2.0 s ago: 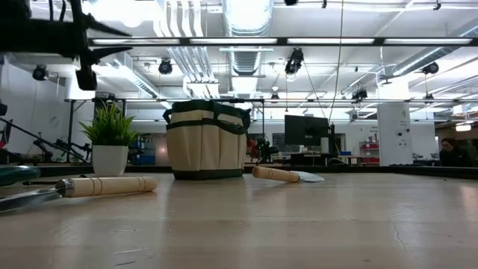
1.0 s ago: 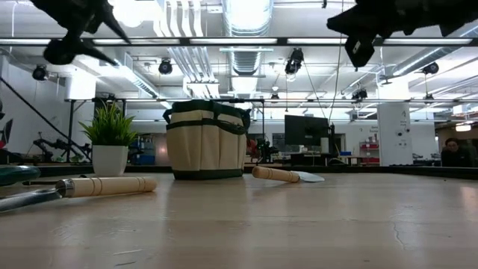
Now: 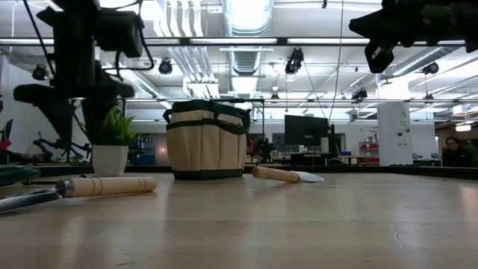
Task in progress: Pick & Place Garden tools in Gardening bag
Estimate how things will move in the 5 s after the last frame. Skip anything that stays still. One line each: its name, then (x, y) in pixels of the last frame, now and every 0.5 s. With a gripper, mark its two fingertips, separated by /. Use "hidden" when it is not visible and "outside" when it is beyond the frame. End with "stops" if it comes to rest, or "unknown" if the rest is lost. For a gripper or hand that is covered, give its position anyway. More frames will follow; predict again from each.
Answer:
green-handled pruning shears: (9, 176) (9, 176) (9, 176) (9, 176) (11, 176) (41, 171) (84, 155) (113, 121) (135, 74) (151, 49) (157, 61)
robot's left gripper: (76, 141)/(101, 140) (68, 172)/(93, 170) (75, 177)/(97, 177) (88, 178)/(96, 178) (114, 170)/(115, 169) (142, 110)/(142, 110) (163, 54)/(163, 54) outside outside outside outside
robot's right gripper: (350, 27)/(350, 27) (350, 26)/(350, 26) (350, 26)/(350, 26) (350, 26)/(350, 26) (350, 30)/(350, 31) (351, 31)/(351, 31) (347, 42)/(347, 42) (344, 51)/(344, 51) stops

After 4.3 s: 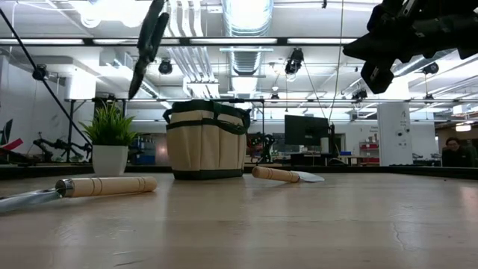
green-handled pruning shears: (149, 45) (154, 56) (160, 67) (166, 78) (175, 80) (184, 81) (184, 86) (183, 90) (178, 91) (175, 93) (174, 100)
robot's left gripper: outside outside outside outside outside outside outside outside outside outside (171, 2)/(171, 2)

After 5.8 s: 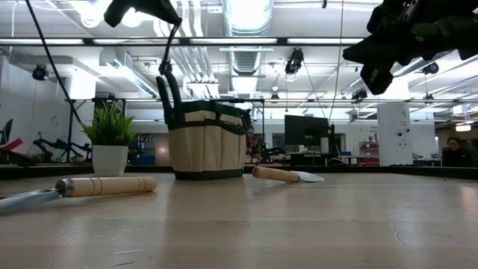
green-handled pruning shears: (174, 113) (179, 115) (184, 116) stops
robot's left gripper: (180, 21)/(180, 21) (187, 20)/(187, 20) (187, 27)/(187, 27) (184, 28)/(184, 28) (183, 39)/(186, 36) (180, 36)/(192, 23) outside (247, 43)/(256, 17) (280, 109)/(294, 91) (278, 139)/(294, 133) (270, 176)/(285, 175)
robot's right gripper: (344, 57)/(344, 57) (344, 56)/(344, 57) (344, 56)/(344, 56) (344, 56)/(344, 56) (344, 55)/(343, 55) (341, 48)/(341, 48) (341, 48)/(341, 48) (341, 44)/(340, 44) (338, 29)/(338, 29) (341, 25)/(341, 25) (339, 25)/(339, 25)

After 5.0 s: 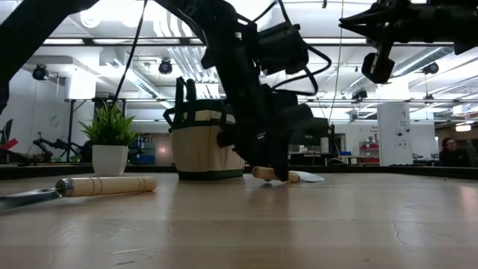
wooden-handled trowel: (288, 176) (289, 176) (287, 106) (278, 44) (274, 19) (275, 16) (275, 15) (276, 35) (259, 63) (243, 82) (239, 99)
robot's left gripper: (270, 176)/(285, 175) (273, 180)/(278, 179) (284, 116)/(289, 112) (266, 37)/(270, 33) (267, 23)/(271, 18) (266, 22)/(270, 18) (265, 22)/(270, 18) (241, 5)/outside outside (203, 5)/outside (201, 8)/(209, 3)
robot's right gripper: (339, 25)/(339, 25) (338, 21)/(338, 21) (339, 4)/(339, 4) (328, 3)/(328, 6) outside/(303, 14) outside/(292, 15) (290, 5)/(290, 6) (291, 18)/(291, 18) (270, 42)/(270, 42) (248, 59)/(248, 59) (237, 74)/(237, 74)

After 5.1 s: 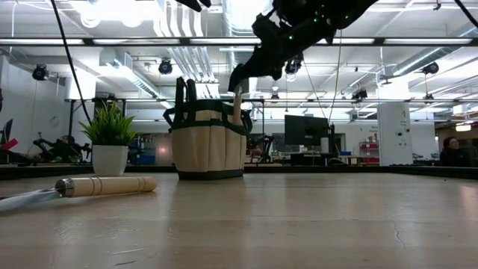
wooden-handled trowel: (238, 102) (238, 120) stops
wooden-handled metal digging tool: (71, 191) (71, 191) (71, 191) (71, 191) (70, 191) (67, 191) (85, 176) (151, 100) hidden hidden hidden
robot's left gripper: (200, 8)/(209, 3) (201, 9)/(210, 3) (199, 15)/(208, 8) (146, 62)/(154, 48) (117, 136)/(132, 122) (112, 195)/(128, 189) (115, 197)/(122, 194) (187, 111)/(194, 104) (200, 15)/(204, 7) outside outside
robot's right gripper: (236, 77)/(236, 77) (234, 98)/(234, 99) (235, 87)/(239, 95) (261, 48)/(263, 61) (267, 39)/(268, 52) (271, 40)/(273, 53) (271, 40)/(273, 53) (272, 38)/(273, 52) outside/(266, 11) outside outside

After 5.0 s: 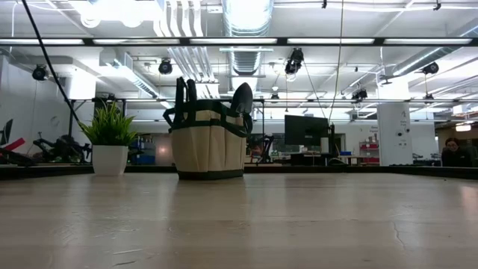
wooden-handled metal digging tool: hidden hidden hidden hidden hidden hidden hidden (281, 72) (249, 113) (198, 152) (157, 182)
robot's left gripper: outside outside outside outside outside outside outside (214, 3)/outside (213, 3)/outside outside (150, 55)/(160, 42)
robot's right gripper: outside outside outside outside outside outside outside (266, 2)/(266, 2) (259, 10)/(259, 10) (276, 41)/(276, 41) (288, 45)/(288, 45)

